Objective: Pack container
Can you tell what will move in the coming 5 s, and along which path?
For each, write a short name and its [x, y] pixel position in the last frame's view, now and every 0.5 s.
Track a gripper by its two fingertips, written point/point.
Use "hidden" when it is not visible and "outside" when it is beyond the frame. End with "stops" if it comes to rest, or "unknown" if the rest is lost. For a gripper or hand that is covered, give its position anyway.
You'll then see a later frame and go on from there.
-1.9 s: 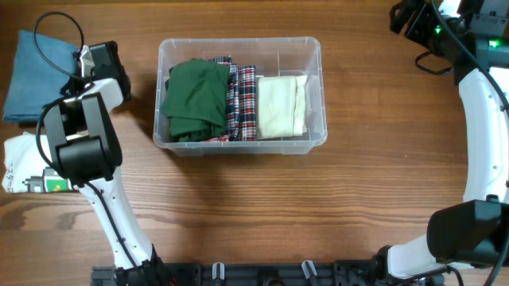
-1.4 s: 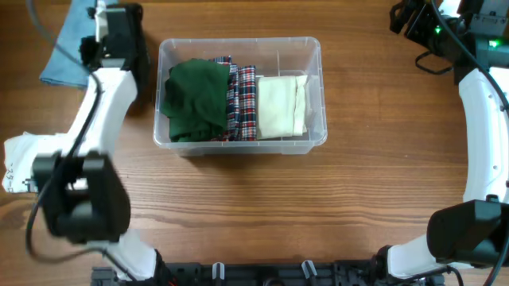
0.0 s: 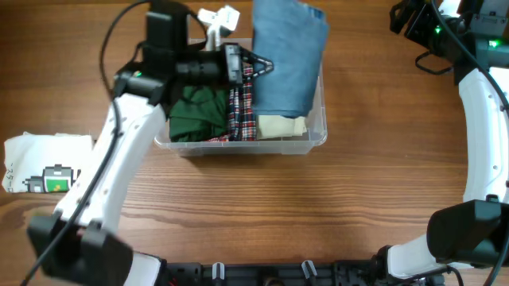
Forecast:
folded blue jeans: [288, 57] [291, 68] [294, 78] [282, 85] [280, 88] [271, 93] stops
robot's left gripper: [269, 67]/[271, 67] [278, 76]/[280, 76] [276, 87]/[278, 86] [259, 97]/[265, 93] [248, 78]/[264, 74] [271, 76]/[281, 78] [272, 78]/[279, 80] [275, 79]/[282, 81] [190, 92]/[222, 89] [104, 158]/[129, 131] [91, 186]/[108, 149]

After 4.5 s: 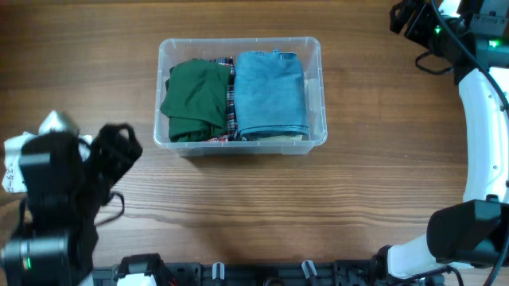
white shirt with green print: [52, 162] [52, 162] [52, 162] [52, 162] [52, 162] [52, 162] [52, 162] [52, 157] [53, 154] [58, 144] [60, 141]
robot's left gripper: [104, 158]/[129, 131] [91, 186]/[108, 149] [86, 180]/[87, 143] [73, 224]/[61, 187] [71, 205]/[64, 171] [62, 208]/[50, 178] [60, 197]/[49, 170] [60, 186]/[53, 160] [64, 180]/[59, 154] [88, 169]/[79, 140] [98, 163]/[91, 133]

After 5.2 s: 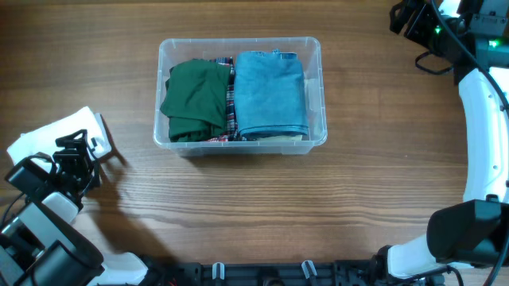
white shirt with green print: [60, 141] [55, 139] [61, 136] [81, 134] [88, 126] [85, 114] [87, 100] [131, 79] [196, 57] [257, 38] [298, 44]
robot's left gripper: [97, 162]/[88, 133] [85, 160]/[80, 141] [86, 156]/[84, 150] [114, 152]/[113, 150] [111, 149]/[110, 148] [91, 124]/[91, 124] [89, 114]/[89, 114] [127, 90]/[127, 89] [194, 57]/[194, 57] [253, 53]/[253, 53] [300, 53]/[300, 53]

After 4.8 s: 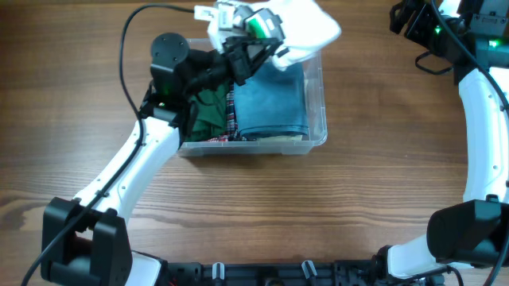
white shirt with green print: [286, 30] [317, 65] [317, 47] [312, 56] [298, 79] [287, 91] stops
robot's left gripper: [281, 43]/[282, 43] [309, 76]/[310, 77] [304, 63]/[304, 64] [305, 70]/[305, 71] [284, 86]/[284, 87] [276, 80]/[273, 89] [278, 62]/[274, 78] [256, 51]/[253, 62] [205, 22]/outside [184, 50]/[206, 35] [213, 49]/[248, 64]

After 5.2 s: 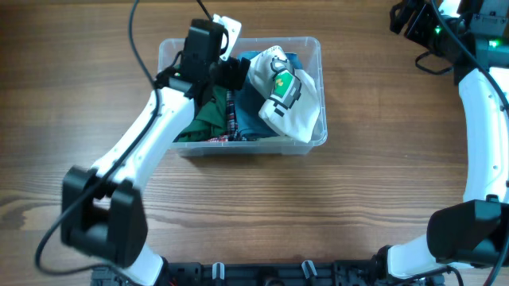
robot's left gripper: [206, 46]/[243, 63] [222, 66]/[258, 86] [233, 60]/[266, 79] [233, 35]/[269, 52] [253, 23]/[293, 43] [262, 72]/[295, 97] [238, 86]/[272, 102] [232, 75]/[272, 92] [217, 86]/[262, 106] [172, 64]/[225, 76] [141, 109]/[187, 122]

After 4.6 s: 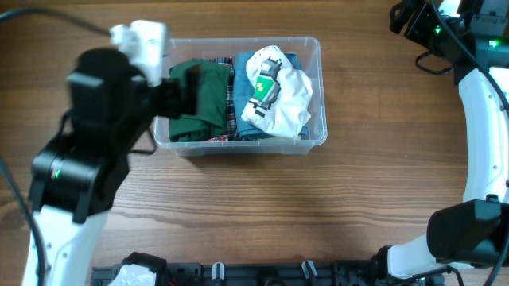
robot's left gripper: [147, 58]/[201, 69] [146, 125]/[191, 138] [146, 147]/[188, 157] [136, 152]/[175, 152] stops
robot's right gripper: [393, 10]/[430, 27] [393, 10]/[429, 27] [393, 10]/[429, 27] [393, 10]/[429, 27] [393, 10]/[429, 27] [389, 16]/[430, 31] [363, 127]/[416, 113] [352, 145]/[396, 136] [355, 149]/[398, 142] stops

